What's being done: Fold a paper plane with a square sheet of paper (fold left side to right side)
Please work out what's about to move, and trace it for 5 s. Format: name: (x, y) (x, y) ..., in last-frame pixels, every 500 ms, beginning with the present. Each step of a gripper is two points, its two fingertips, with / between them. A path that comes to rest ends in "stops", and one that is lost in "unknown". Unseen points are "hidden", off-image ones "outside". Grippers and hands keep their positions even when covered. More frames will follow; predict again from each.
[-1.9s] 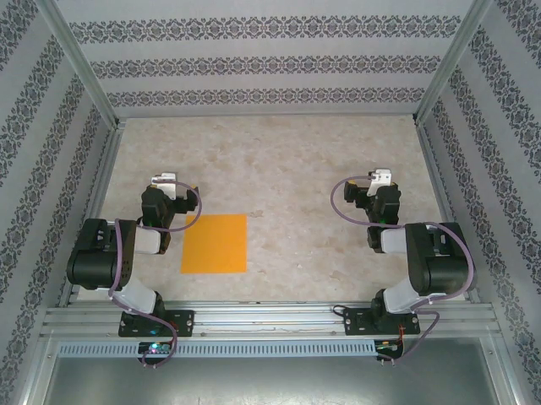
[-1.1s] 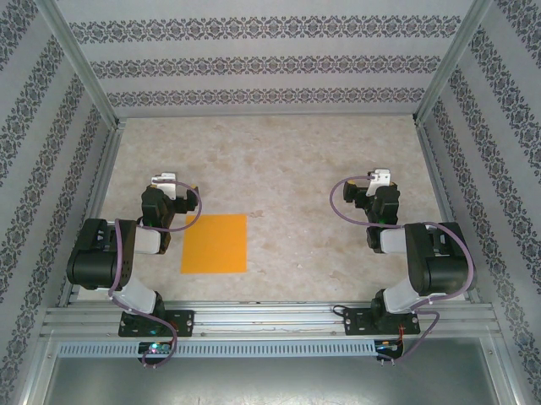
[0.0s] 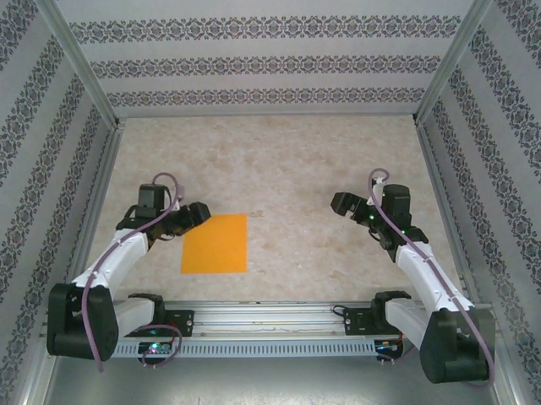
orange paper sheet: (215, 244) (218, 241) (241, 227) (257, 218) stops
robot's left gripper: (197, 221)/(210, 214) (221, 244)/(230, 238) (245, 229)/(254, 224) (261, 220)/(270, 215) (259, 206)/(271, 200) (231, 200)/(242, 195) (234, 219)/(240, 216) (235, 229)/(241, 226) (236, 229)/(242, 226) (237, 229)/(243, 226) (237, 227)/(245, 222)
robot's right gripper: (334, 198)/(356, 207) (325, 204)/(348, 212) (329, 206)/(352, 215) (332, 205)/(357, 214) (334, 200)/(360, 210) (317, 196)/(343, 201) (279, 200)/(306, 197) (261, 201)/(286, 195) (262, 206)/(287, 201) (257, 213)/(278, 209) (259, 215)/(269, 215)

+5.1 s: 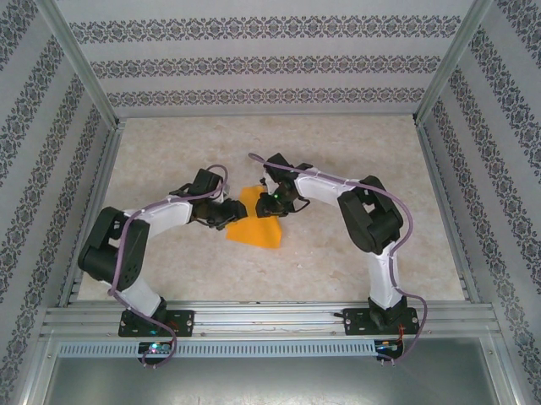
orange paper sheet: (256, 216) (275, 197) (288, 177) (271, 188) (269, 190) (270, 215) (268, 225) (267, 227) (275, 225) (279, 224) (280, 225)
robot's left gripper: (236, 222)/(246, 217) (219, 190)/(233, 185) (232, 170)/(239, 179) (251, 176)/(253, 188) (253, 183)/(253, 183) (255, 211)/(255, 211) (248, 221)/(248, 221) (246, 222)/(250, 221) (260, 213)/(268, 209) (271, 215)/(276, 213) (274, 217)/(275, 216)
robot's right gripper: (261, 216)/(269, 216) (275, 195)/(279, 196) (290, 180)/(291, 179) (277, 195)/(277, 192) (280, 190)/(285, 185) (295, 188)/(309, 190) (292, 212)/(292, 212) (293, 221)/(293, 222) (293, 222)/(293, 222) (292, 220)/(292, 220) (298, 205)/(306, 209)

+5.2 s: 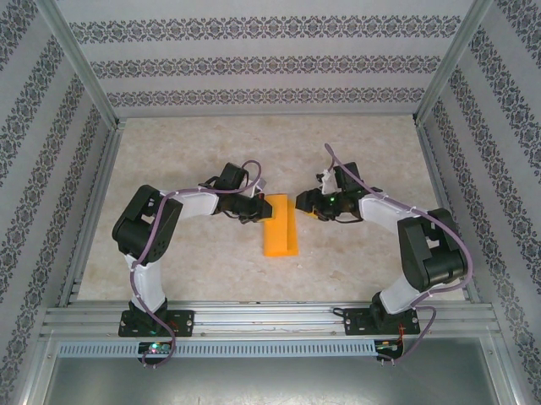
robot's left gripper: (274, 217)/(275, 217) (275, 218)/(275, 217) (265, 215)/(274, 212) (261, 222)/(271, 219) (268, 223)/(275, 221) stops
robot's right gripper: (294, 206)/(303, 212) (281, 219)/(285, 222) (285, 215)/(285, 215) (288, 219)/(288, 219) (288, 219)/(290, 220) (302, 211)/(310, 215) (309, 213)/(318, 218) (309, 214)/(318, 218) (307, 216)/(315, 221) stops

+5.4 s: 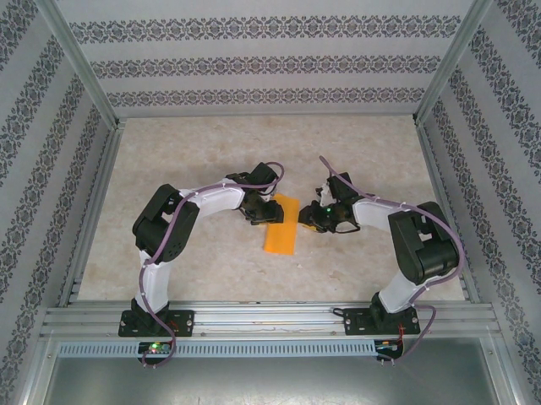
robot's left gripper: (268, 225)/(280, 225) (268, 225)/(280, 225) (268, 225)/(280, 224) (259, 226)/(273, 224) (277, 215)/(278, 214) (276, 227)/(277, 226) (266, 230)/(266, 229) (260, 223)/(261, 223) (274, 228)/(274, 228) stops
robot's right gripper: (298, 222)/(304, 225) (292, 225)/(294, 226) (291, 228)/(292, 228) (292, 228)/(292, 228) (292, 228)/(292, 228) (292, 229)/(292, 229) (291, 229)/(291, 229) (291, 228)/(291, 228) (291, 229)/(291, 229) (290, 228)/(290, 228) (277, 215)/(277, 215)

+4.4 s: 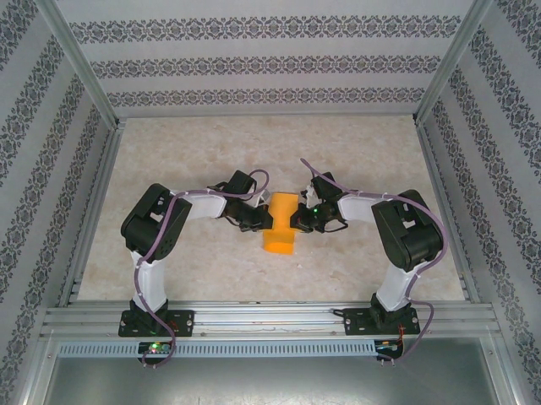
robot's left gripper: (273, 229)/(273, 229) (273, 229)/(273, 229) (273, 229)/(273, 229) (268, 237)/(269, 237) (266, 248)/(266, 248) (264, 254)/(264, 254) (262, 259)/(262, 259) (254, 261)/(255, 261) (265, 244)/(266, 244) (270, 241)/(270, 241) (271, 244)/(271, 244)
robot's right gripper: (290, 228)/(290, 228) (281, 219)/(281, 219) (276, 216)/(276, 216) (277, 217)/(277, 217) (277, 220)/(277, 220) (276, 222)/(276, 222) (276, 222)/(276, 222) (277, 219)/(277, 219) (277, 219)/(277, 219) (277, 218)/(277, 218) (287, 209)/(287, 209)

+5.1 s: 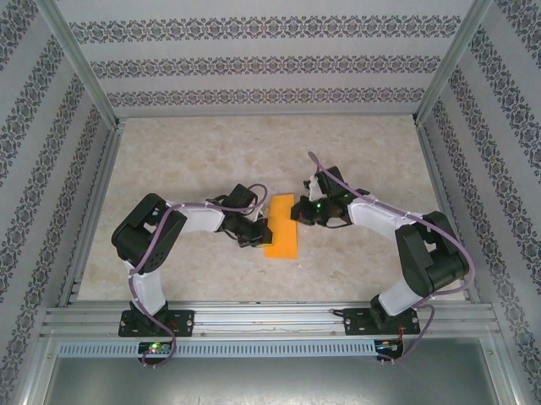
robot's left gripper: (272, 245)/(272, 245) (273, 245)/(274, 245) (276, 237)/(276, 237) (277, 228)/(277, 228) (277, 222)/(278, 222) (273, 207)/(273, 207) (274, 207)/(274, 207) (284, 206)/(284, 206) (283, 205)/(283, 205) (273, 192)/(273, 191) (265, 193)/(266, 193)
robot's right gripper: (290, 218)/(290, 218) (294, 244)/(294, 244) (296, 246)/(296, 246) (296, 246)/(296, 246) (297, 245)/(297, 245) (298, 244)/(298, 244) (302, 242)/(302, 242) stops

